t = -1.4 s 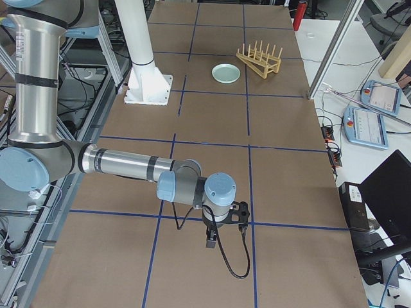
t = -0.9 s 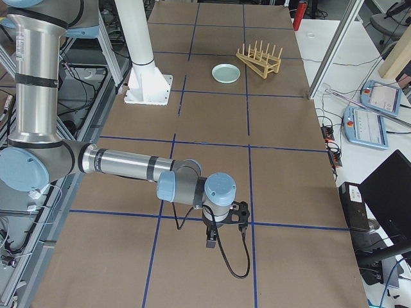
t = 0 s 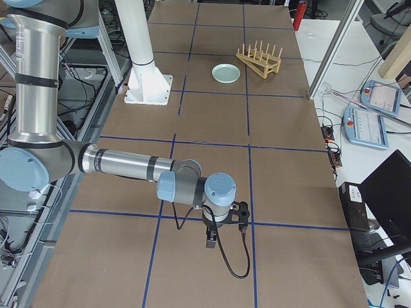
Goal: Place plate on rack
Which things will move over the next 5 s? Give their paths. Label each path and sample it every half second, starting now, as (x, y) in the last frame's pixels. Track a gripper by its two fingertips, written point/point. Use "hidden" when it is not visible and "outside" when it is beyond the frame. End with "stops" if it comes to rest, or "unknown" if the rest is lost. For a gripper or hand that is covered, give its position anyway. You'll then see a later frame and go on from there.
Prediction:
pale green plate: (226, 73) (226, 73) (226, 73) (226, 73) (226, 73) (226, 73) (226, 73) (229, 69) (243, 47) (257, 33) (272, 29)
right gripper: outside outside outside (236, 53)/(232, 48) (235, 73)/(231, 68) (234, 84)/(231, 80) (232, 83)/(231, 81) (234, 77)/(233, 75) (249, 47)/(248, 45) (263, 26)/(261, 25) (275, 17)/(273, 18)

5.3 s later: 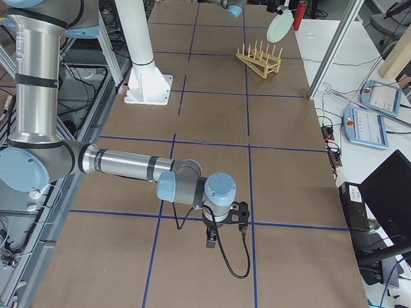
pale green plate: (280, 26) (280, 30) (276, 36) (273, 42) (273, 46) (272, 49) stops
right gripper: (282, 12)/(280, 13) (282, 16)/(281, 18) (279, 23)/(277, 24) (275, 29)/(273, 31) (275, 32)/(272, 35) (275, 35)/(271, 39) outside outside outside outside outside

